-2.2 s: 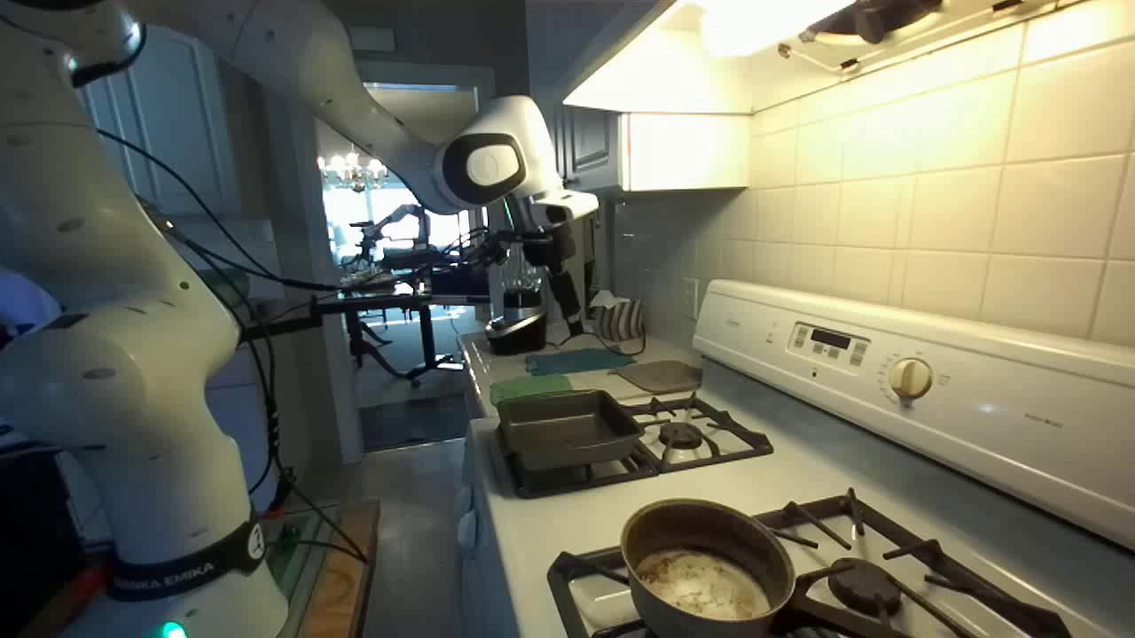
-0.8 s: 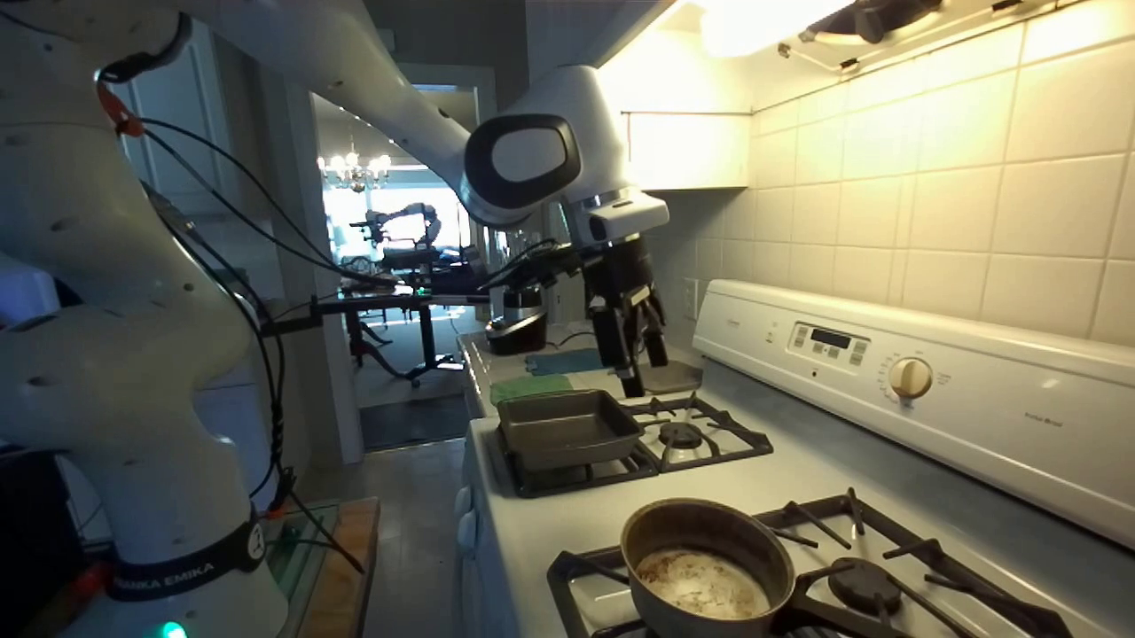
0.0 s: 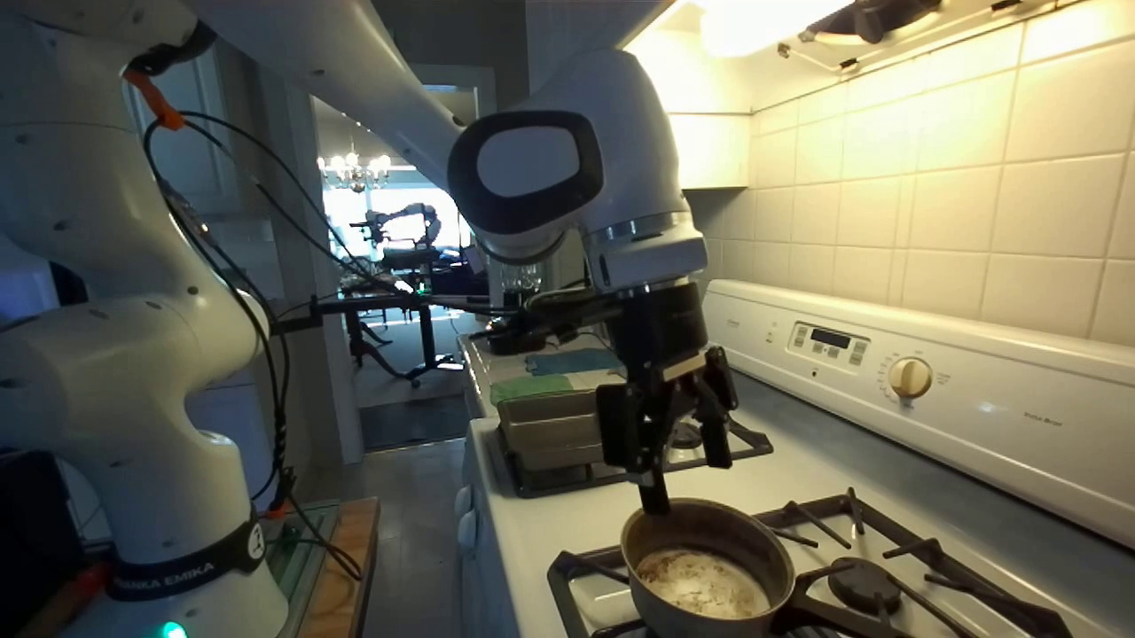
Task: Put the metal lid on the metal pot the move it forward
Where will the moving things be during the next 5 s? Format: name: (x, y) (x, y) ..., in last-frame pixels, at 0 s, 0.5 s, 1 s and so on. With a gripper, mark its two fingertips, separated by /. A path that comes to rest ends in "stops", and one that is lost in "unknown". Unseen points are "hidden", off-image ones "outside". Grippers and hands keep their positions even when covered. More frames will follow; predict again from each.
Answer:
gripper: (661, 511)/(719, 469) (702, 598)/(766, 535) outside/(789, 568) outside/(784, 581) outside outside outside outside outside outside outside

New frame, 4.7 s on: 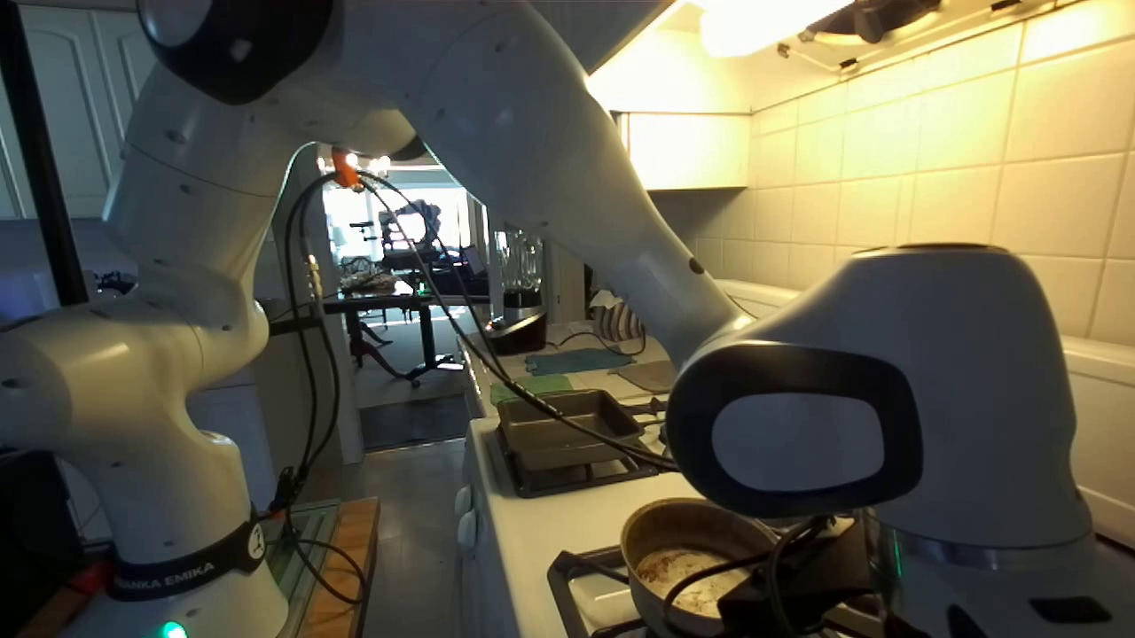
metal lid with black knob: hidden hidden hidden hidden hidden hidden hidden hidden (904, 620) (846, 589) (778, 552)
gripper: outside outside outside outside outside outside outside outside outside (835, 559)/(829, 539) (749, 510)/(744, 496)

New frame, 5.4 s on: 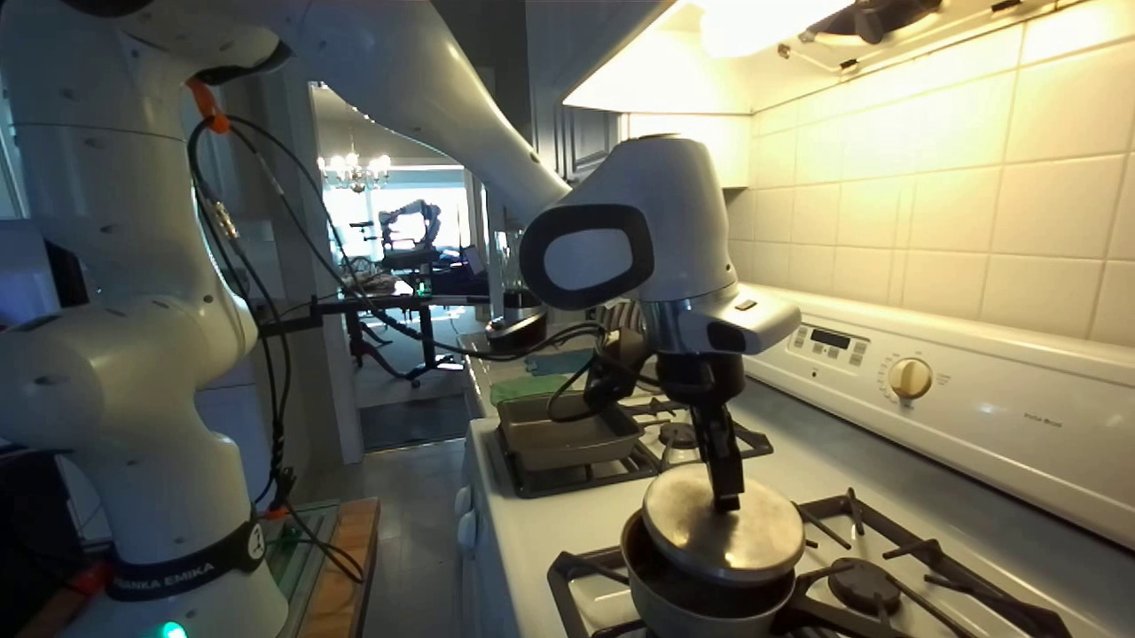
metal lid with black knob: (724, 523) (715, 529) (707, 535) (704, 537) (703, 540) (703, 544) stops
gripper: (730, 510)/(725, 496) (725, 516)/(721, 502) (714, 525)/(711, 511) (709, 529)/(706, 514) (711, 529)/(707, 514) (708, 533)/(705, 518) (708, 537)/(705, 521) (709, 547)/(702, 518) (711, 552)/(700, 496) (755, 540)/(753, 479) (832, 567)/(833, 527)

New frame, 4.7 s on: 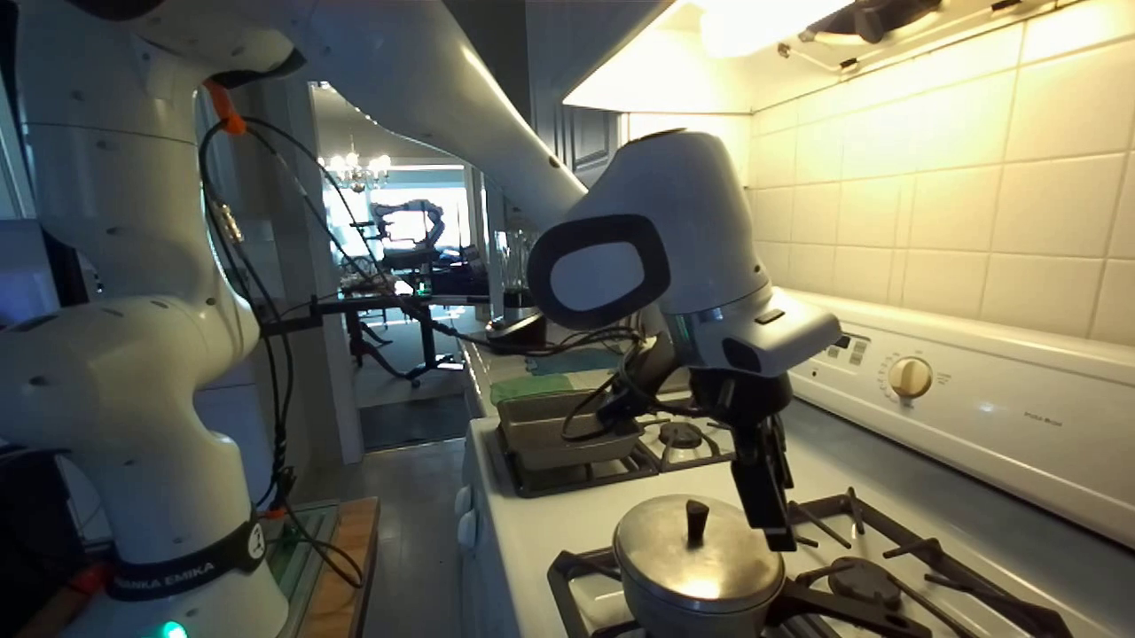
gripper: (782, 547)/(781, 489) (846, 569)/(848, 542) (871, 572)/(871, 571) (884, 597)/(886, 572) (898, 627)/(902, 559) (889, 629)/(894, 550) outside/(843, 571) outside/(814, 597) outside/(802, 622) stops

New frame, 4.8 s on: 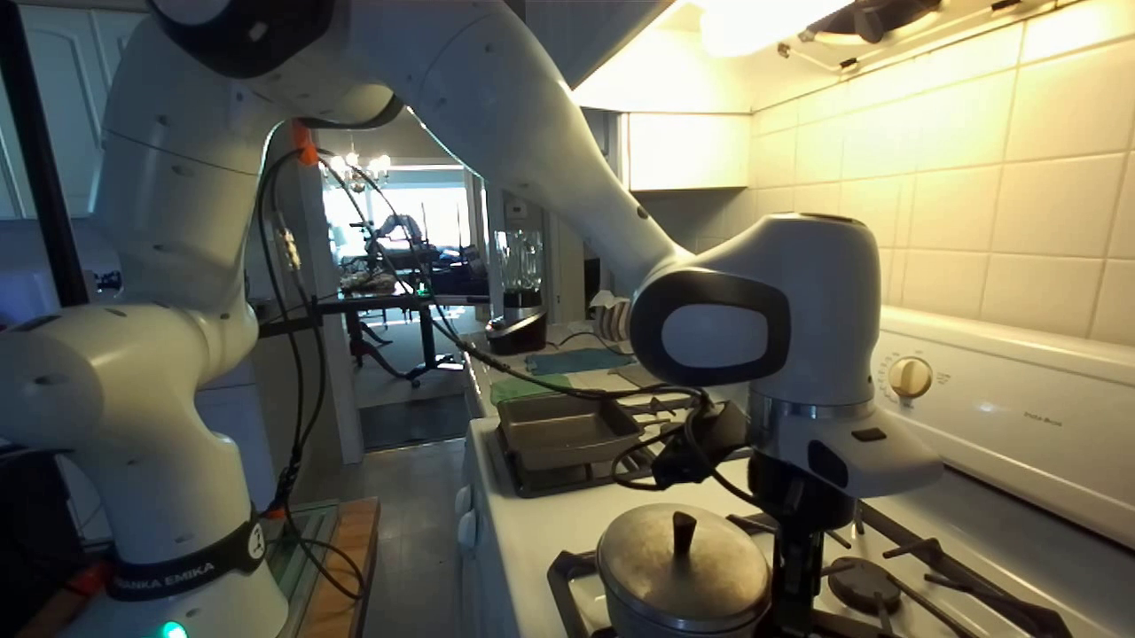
metal lid with black knob: (683, 562) (694, 548) (724, 539) (755, 532) (786, 528) (817, 523) (837, 525) (855, 526) (859, 521) (862, 516) (864, 512)
metal pot with black handle: (697, 590) (709, 579) (737, 571) (767, 564) (798, 560) (828, 557) (847, 558) (864, 560) (868, 555) (871, 551) (874, 547)
gripper: outside/(796, 631) (798, 636)/(805, 620) (821, 630)/(829, 614) (850, 631)/(862, 618) (882, 626)/(895, 613) (910, 636)/(926, 624) (933, 636)/(950, 626) outside/(980, 628) outside/(985, 633) (964, 626)/(983, 617) (954, 614)/(973, 605)

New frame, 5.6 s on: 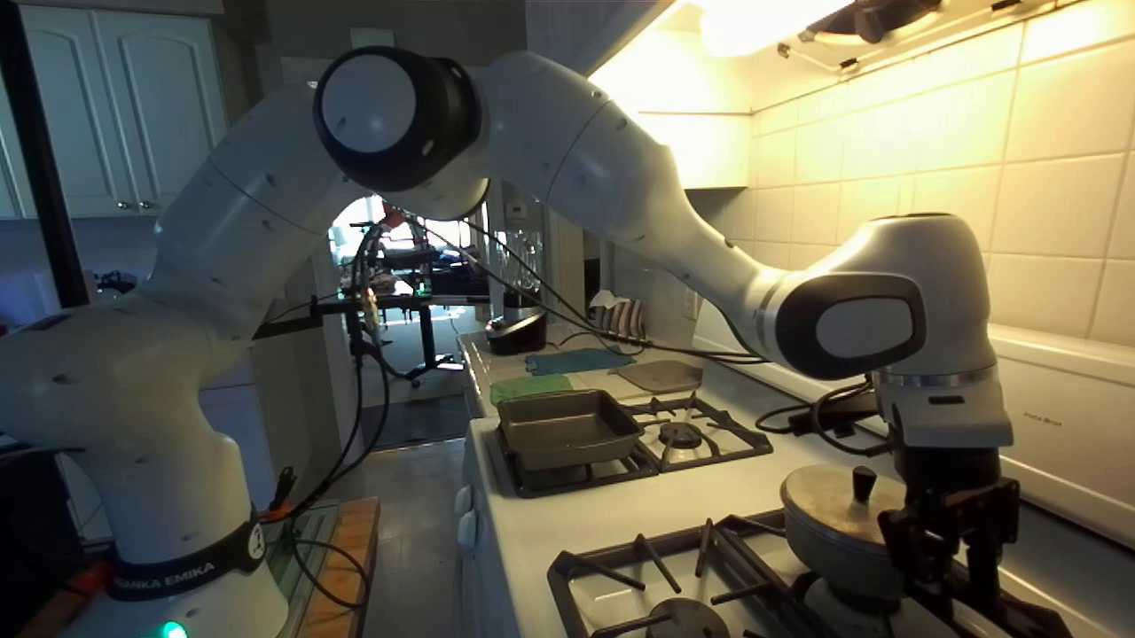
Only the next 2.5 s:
gripper: (942, 613)/(983, 593) (933, 598)/(1001, 564) (919, 557)/(971, 517) (890, 528)/(902, 476) (856, 520)/(829, 462) (827, 485)/(775, 433)

